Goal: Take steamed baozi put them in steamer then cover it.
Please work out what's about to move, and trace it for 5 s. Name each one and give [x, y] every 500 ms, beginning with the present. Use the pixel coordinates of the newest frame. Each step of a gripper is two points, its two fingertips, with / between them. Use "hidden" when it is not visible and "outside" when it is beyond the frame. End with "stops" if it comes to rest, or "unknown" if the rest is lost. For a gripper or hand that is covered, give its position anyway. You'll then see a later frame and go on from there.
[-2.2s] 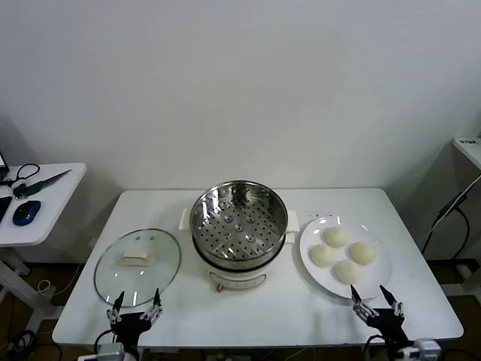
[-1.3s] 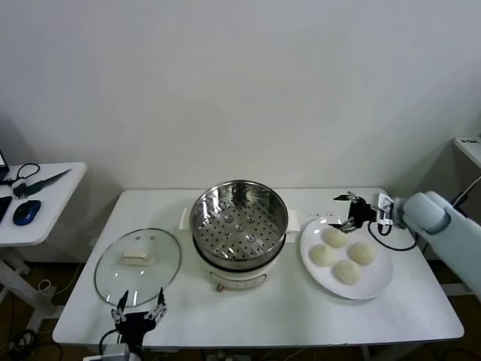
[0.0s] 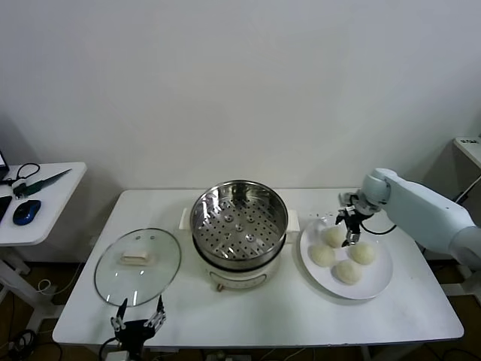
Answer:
white baozi: [336, 237] [334, 223] [314, 201] [268, 194] [244, 211] [240, 210] stops
white baozi: [322, 255] [322, 255] [322, 255] [322, 255] [322, 255] [322, 255] [322, 255] [322, 255] [322, 255] [322, 255] [324, 242]
robot's left gripper: [132, 312]/[164, 308] [130, 314]/[163, 309] [134, 312]/[167, 308] [135, 313]/[168, 309] [134, 317]/[168, 313] [134, 317]/[167, 313] [137, 318]/[171, 314] [137, 317]/[171, 312] [135, 321]/[169, 316] stops
robot's right gripper: [340, 236]/[344, 257] [340, 231]/[343, 246] [307, 184]/[319, 199] [253, 200]/[272, 207] [238, 214]/[255, 218] [232, 209]/[255, 215] [265, 182]/[289, 199] [335, 216]/[346, 241] [335, 244]/[340, 270] [326, 252]/[329, 275] [328, 248]/[330, 264]

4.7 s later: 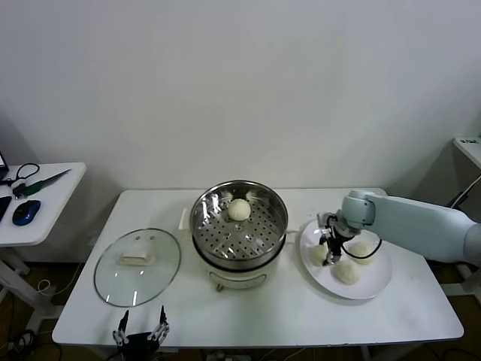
white baozi: [322, 255] [326, 234] [277, 201] [236, 205] [218, 221] [215, 224] stops
white baozi: [347, 272] [347, 272] [347, 272] [347, 272] [347, 272] [347, 272] [347, 272] [347, 272] [347, 272] [347, 261] [346, 244]
robot's right gripper: [326, 256]/[328, 274] [330, 225]/[333, 241] [281, 185]/[284, 203] [231, 211]/[235, 229] [219, 220]/[222, 236] [218, 214]/[222, 240] [273, 202]/[281, 228] [341, 235]/[349, 262] [352, 260]/[359, 286] [351, 271]/[356, 293] [343, 236]/[350, 256]

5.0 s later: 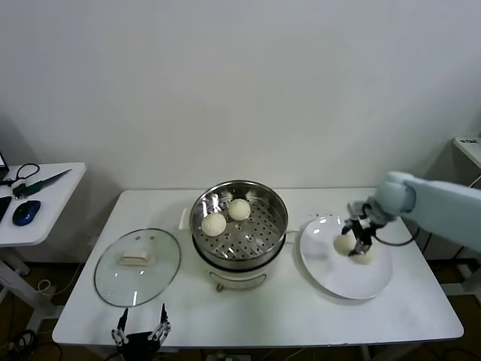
white baozi: [346, 244] [294, 196] [259, 233] [242, 247] [238, 247] stops
white baozi: [362, 253] [362, 253] [362, 253] [362, 253] [362, 253] [362, 253] [362, 253] [362, 253] [362, 253] [362, 251] [354, 237]
robot's left gripper: [133, 321]/[167, 316] [133, 319]/[168, 315] [127, 320]/[163, 315] [126, 321]/[161, 315] [124, 322]/[159, 316] [125, 319]/[161, 313] [126, 316]/[162, 310] [126, 321]/[161, 315] stops
robot's right gripper: [343, 236]/[350, 256] [274, 192]/[294, 208] [240, 238]/[264, 243] [232, 250]/[255, 251] [227, 250]/[253, 252] [238, 227]/[267, 236] [328, 203]/[345, 227] [366, 234]/[376, 259] [367, 247]/[374, 270] [365, 252]/[370, 271] [360, 241]/[366, 259]

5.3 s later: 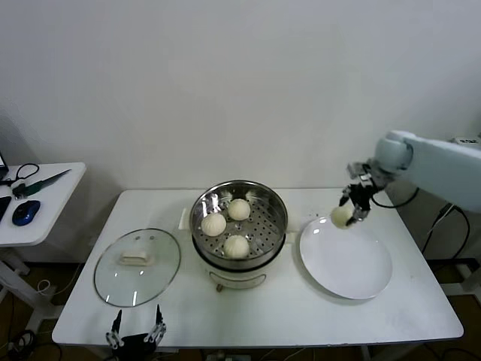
white baozi: [343, 217] [316, 222] [290, 226] [263, 230] stops
robot's left gripper: [127, 323]/[162, 317] [124, 320]/[160, 315] [121, 321]/[157, 315] [120, 322]/[156, 316] [121, 321]/[157, 315] [123, 315]/[159, 310] [125, 299]/[161, 299] [120, 285]/[156, 289] [108, 270]/[135, 281] [120, 266]/[134, 279] [124, 255]/[133, 269]
robot's right gripper: [343, 214]/[349, 233] [284, 193]/[291, 213] [267, 220]/[274, 239] [264, 222]/[272, 244] [265, 195]/[273, 221] [300, 155]/[291, 181] [340, 159]/[318, 177] [379, 230]/[352, 236] [385, 280]/[356, 283] [380, 296]/[351, 296] [380, 303]/[351, 303]

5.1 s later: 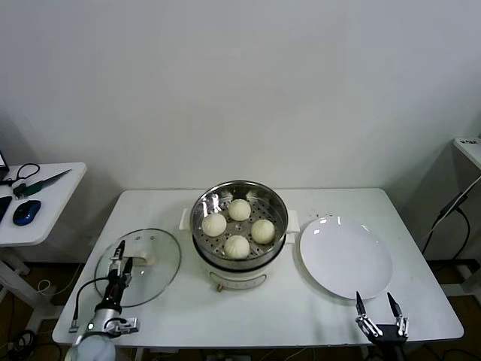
glass lid with white handle: [138, 267] [138, 267] [133, 262] [128, 252] [129, 223] [177, 219] [226, 216] [242, 218] stops
robot's left gripper: [124, 254]/[133, 268] [129, 256]/[133, 265] [130, 261]/[131, 262] [119, 248]/[120, 249] [109, 209]/[111, 211] [162, 199]/[163, 201] [217, 202]/[217, 204] [237, 204]/[237, 206] [236, 208]/[236, 210] [235, 208]/[235, 210] [235, 203]/[239, 218]
robot's right gripper: [380, 304]/[350, 303] [379, 304]/[349, 303] [380, 302]/[350, 301] [381, 300]/[351, 299] [382, 299]/[351, 298] [382, 292]/[351, 292] [386, 295]/[355, 295] stops

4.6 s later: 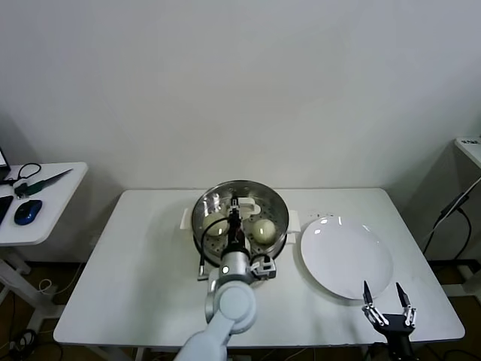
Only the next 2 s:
robot's left gripper: [235, 206]/[236, 210] [233, 203]/[238, 221] [197, 206]/[217, 227] [141, 244]/[173, 253] [138, 282]/[169, 285]
robot's right gripper: [389, 294]/[358, 293] [386, 294]/[355, 293] [382, 291]/[351, 291] [375, 290]/[345, 291] [373, 295]/[343, 296]

